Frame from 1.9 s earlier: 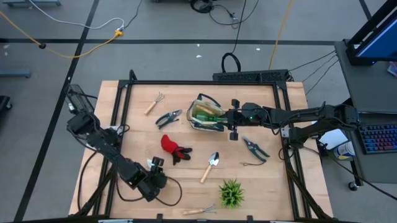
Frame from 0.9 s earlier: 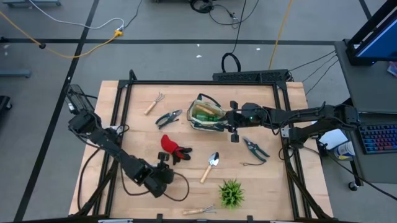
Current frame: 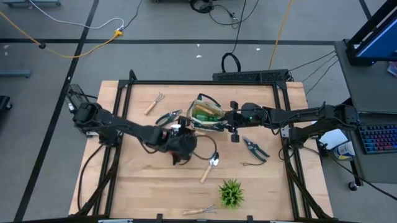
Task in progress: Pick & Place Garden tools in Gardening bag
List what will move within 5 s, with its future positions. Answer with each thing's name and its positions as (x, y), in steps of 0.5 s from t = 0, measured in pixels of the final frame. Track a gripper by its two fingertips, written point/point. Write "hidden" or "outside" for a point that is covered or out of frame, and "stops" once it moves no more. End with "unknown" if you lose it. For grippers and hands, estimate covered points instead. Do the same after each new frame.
canvas gardening bag: (207, 115) (207, 115) (207, 115) (207, 115) (207, 116) (206, 117) (205, 118) (203, 118) (202, 118) (200, 120) (198, 125)
wooden-handled metal garden tool: (185, 129) (194, 115) (202, 113) (206, 113) (207, 115) (207, 116) (207, 117) (205, 118) (203, 119) (202, 121) (200, 126)
robot's left gripper: (195, 130)/(195, 133) (204, 116)/(204, 118) (212, 111)/(212, 114) (216, 118)/(216, 121) (214, 118)/(213, 120) (212, 121)/(212, 123) (212, 117)/(211, 119) (210, 117)/(209, 119) (205, 119)/(204, 122) (202, 124)/(202, 126) (200, 127)/(200, 129)
robot's right gripper: (218, 125)/(218, 121) (218, 126)/(218, 121) (219, 126)/(219, 122) (220, 127)/(220, 123) (220, 125)/(220, 125) (218, 128)/(218, 128) (216, 129)/(216, 126) (210, 129)/(210, 121) (212, 124)/(212, 120) (210, 124)/(210, 124) (209, 130)/(209, 129)

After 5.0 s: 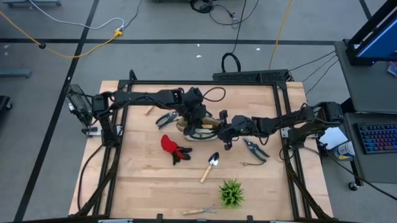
robot's left gripper: (200, 127)/(200, 129) (201, 128)/(200, 132) (204, 123)/(201, 132) (201, 117)/(199, 124) (196, 115)/(195, 121) (198, 112)/(198, 113) (200, 108)/(200, 108) (201, 108)/(201, 108) (200, 107)/(200, 110) (194, 103)/(194, 107) (185, 106)/(186, 110)
robot's right gripper: (209, 130)/(209, 129) (209, 130)/(209, 130) (210, 131)/(210, 131) (210, 131)/(210, 131) (210, 131)/(210, 131) (209, 131)/(209, 131) (210, 128)/(210, 128) (210, 129)/(210, 128) (209, 129)/(209, 124) (210, 135)/(210, 129) (211, 147)/(210, 140)

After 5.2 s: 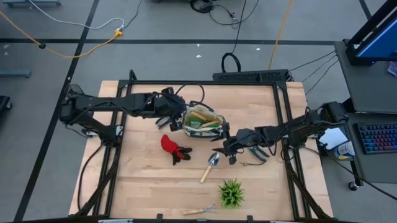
wooden-handled trowel: (210, 167) (210, 167) (210, 167) (210, 167) (210, 167) (209, 167) (209, 166) (209, 164) (208, 157) (205, 146) (202, 125)
robot's left gripper: (184, 107)/(184, 110) (180, 105)/(182, 109) (184, 105)/(185, 108) (185, 109)/(186, 113) (186, 112)/(187, 116) (186, 112)/(187, 116) (186, 112)/(187, 115) (186, 112)/(187, 115) (185, 112)/(186, 116) (185, 112)/(186, 116) (190, 115)/(190, 118)
robot's right gripper: (212, 149)/(211, 141) (216, 161)/(213, 154) (214, 171)/(209, 164) (209, 176)/(204, 170) (211, 172)/(206, 165) (211, 169)/(207, 162) (210, 167)/(207, 163) (210, 165)/(208, 163) (207, 160)/(205, 157) (205, 148)/(203, 144) (204, 126)/(203, 123)

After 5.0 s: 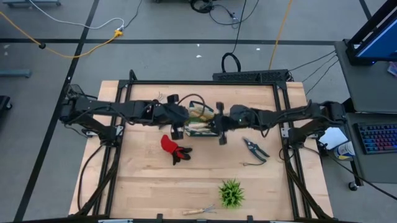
wooden-handled trowel: (202, 125) (204, 116) stops
robot's left gripper: (190, 115)/(190, 118) (198, 117)/(198, 121) (201, 112)/(200, 117) (204, 112)/(202, 120) (204, 111)/(203, 114) (197, 116)/(197, 119) (192, 115)/(192, 117) (195, 116)/(195, 119) (198, 112)/(198, 115) (196, 112)/(196, 115) (200, 111)/(200, 113)
robot's right gripper: (204, 126)/(203, 123) (204, 116)/(205, 114) (205, 115)/(206, 113) (205, 116)/(206, 114) (205, 118)/(205, 115) (205, 119)/(205, 113) (207, 132)/(205, 124) (209, 134)/(208, 127) (211, 130)/(210, 126) (209, 129)/(209, 129) (210, 131)/(210, 131)

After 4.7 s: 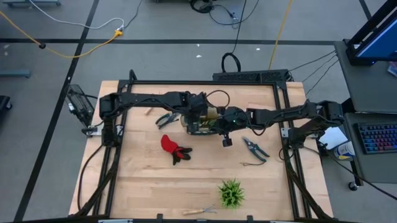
robot's left gripper: (198, 115)/(198, 117) (198, 111)/(198, 113) (199, 109)/(199, 116) (201, 110)/(200, 114) (196, 115)/(196, 116) (193, 117)/(193, 118) (195, 115)/(195, 115) (195, 116)/(195, 117) (196, 116)/(196, 117) (190, 109)/(190, 109) (187, 115)/(187, 116)

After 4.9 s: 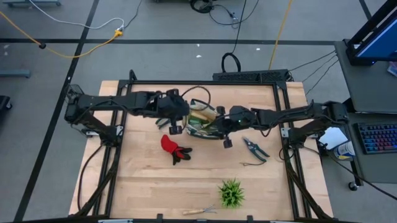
robot's left gripper: (186, 112)/(186, 113) (187, 124)/(187, 124) (182, 138)/(182, 139) (177, 153)/(177, 154) (171, 152)/(171, 153) (173, 155)/(173, 156) (179, 165)/(179, 166) (186, 175)/(186, 177) (188, 198)/(187, 204) (189, 213)/(187, 219) (191, 207)/(190, 214)
robot's right gripper: (208, 134)/(207, 127) (212, 142)/(211, 135) (217, 157)/(215, 150) (220, 165)/(217, 158) (220, 166)/(217, 158) (219, 166)/(216, 158) (216, 168)/(213, 161) stops

